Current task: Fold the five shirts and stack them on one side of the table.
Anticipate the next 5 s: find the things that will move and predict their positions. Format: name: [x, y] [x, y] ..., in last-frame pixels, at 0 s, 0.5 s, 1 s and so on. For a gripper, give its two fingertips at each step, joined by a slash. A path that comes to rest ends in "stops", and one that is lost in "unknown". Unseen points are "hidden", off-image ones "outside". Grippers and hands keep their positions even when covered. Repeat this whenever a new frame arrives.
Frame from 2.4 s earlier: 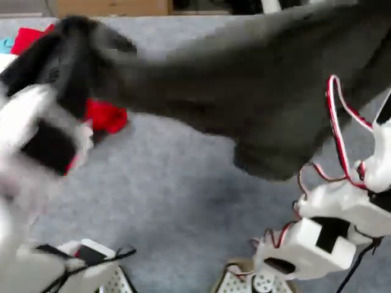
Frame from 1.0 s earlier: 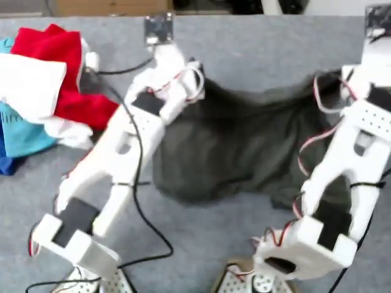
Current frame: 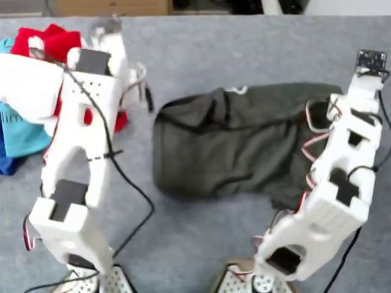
dark olive green T-shirt: [252, 140] [252, 140] [252, 140] [257, 139] [272, 135] [279, 132] [284, 129] stops
left gripper: [117, 110]/[151, 112] [134, 176]/[162, 176] [162, 179]/[185, 172] [173, 158]/[181, 157] [194, 123]/[201, 123] [222, 121]/[229, 120] [227, 109]/[234, 108] [199, 82]/[206, 81] [230, 125]/[238, 126] [235, 122]/[246, 123] [239, 105]/[257, 103]

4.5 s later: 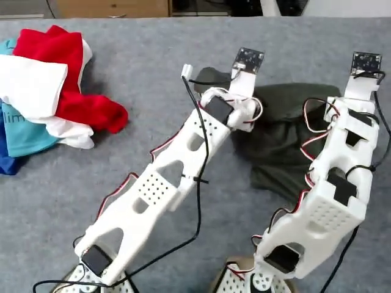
dark olive green T-shirt: [283, 130] [283, 130] [283, 130] [283, 130] [283, 130] [283, 130] [283, 130] [283, 130] [279, 130] [248, 123] [224, 131]
left gripper: [235, 122]/[246, 123] [239, 105]/[257, 103] [248, 112]/[263, 110] [250, 117]/[263, 116] [238, 116]/[248, 114] [219, 99]/[236, 92] [233, 110]/[251, 104] [243, 120]/[250, 118] [221, 98]/[229, 96] [154, 97]/[161, 95] [104, 152]/[112, 150]

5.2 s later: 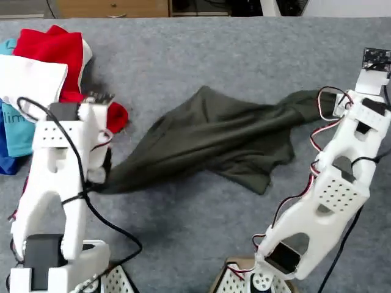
dark olive green T-shirt: [221, 139] [231, 143] [235, 144] stops
left gripper: [98, 186]/[105, 183] [51, 194]/[67, 196] [42, 190]/[67, 194] [156, 114]/[183, 110] [187, 101]/[211, 92] [195, 106]/[216, 97] [198, 106]/[214, 99] [199, 103]/[208, 100] [197, 103]/[211, 97] [196, 105]/[217, 95] [197, 106]/[209, 102]
right gripper: [341, 111]/[348, 113] [356, 113]/[363, 116] [363, 114]/[370, 117] [363, 114]/[370, 117] [361, 114]/[368, 117] stops

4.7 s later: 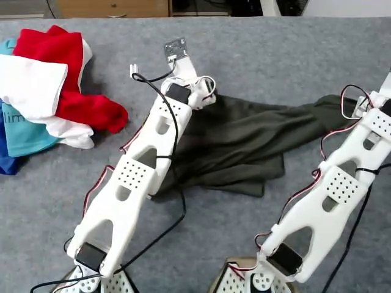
dark olive green T-shirt: [235, 144] [235, 145] [229, 130] [222, 115] [219, 115] [229, 171] [237, 196] [244, 134] [229, 113] [221, 88] [220, 97]
left gripper: [197, 107]/[216, 98] [197, 106]/[205, 104] [127, 85]/[134, 83] [56, 64]/[63, 61] [1, 62]/[8, 59] [7, 137]/[16, 133] [27, 160]/[37, 158] [71, 62]/[83, 62] [105, 34]/[115, 32] [116, 7]/[125, 6] [123, 29]/[131, 28]
right gripper: [359, 114]/[366, 117] [359, 114]/[366, 117] outside outside outside outside outside outside [346, 17]/[354, 17] outside [341, 31]/[347, 29]

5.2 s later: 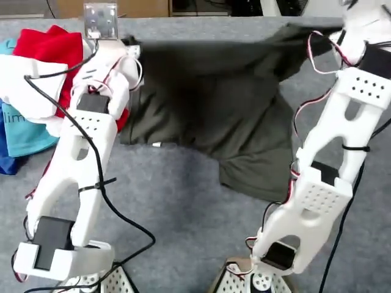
dark olive green T-shirt: [220, 104] [223, 121] [218, 131] [219, 120] [219, 98] [221, 113] [222, 122] [219, 125] [217, 126] stops
left gripper: [125, 43]/[133, 42] [123, 74]/[131, 73] [122, 95]/[129, 95] [121, 55]/[129, 54] [120, 21]/[128, 20] [124, 64]/[132, 63] [126, 97]/[134, 96] [127, 113]/[135, 112] [123, 116]/[130, 115] [120, 122]/[128, 120] [120, 134]/[128, 132]
right gripper: [341, 31]/[347, 29] [330, 74]/[335, 72] [319, 120]/[324, 117] [317, 102]/[324, 100] [327, 42]/[334, 41] [312, 63]/[319, 61] [315, 78]/[321, 75] [316, 99]/[322, 96] [300, 136]/[306, 133] [286, 167]/[293, 164] [288, 183]/[295, 181]

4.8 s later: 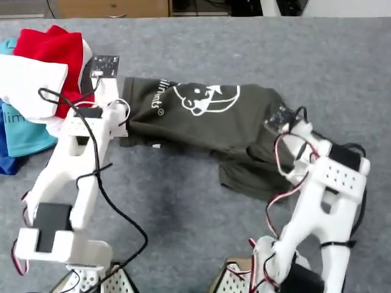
left gripper: [119, 129]/[126, 128] [121, 140]/[131, 139] [121, 146]/[139, 144] [116, 123]/[138, 116] [118, 106]/[139, 95] [121, 97]/[135, 90] [129, 87]/[144, 80] [134, 95]/[145, 91] [133, 94]/[145, 89] [132, 87]/[155, 81] [134, 104]/[147, 101]
right gripper: [291, 180]/[297, 178] [285, 188]/[292, 186] [284, 190]/[308, 176] [284, 150]/[318, 135] [276, 118]/[305, 109] [286, 116]/[304, 111] [301, 100]/[327, 96] [279, 109]/[302, 104] [299, 101]/[327, 95] [305, 101]/[336, 95] [302, 117]/[329, 109]

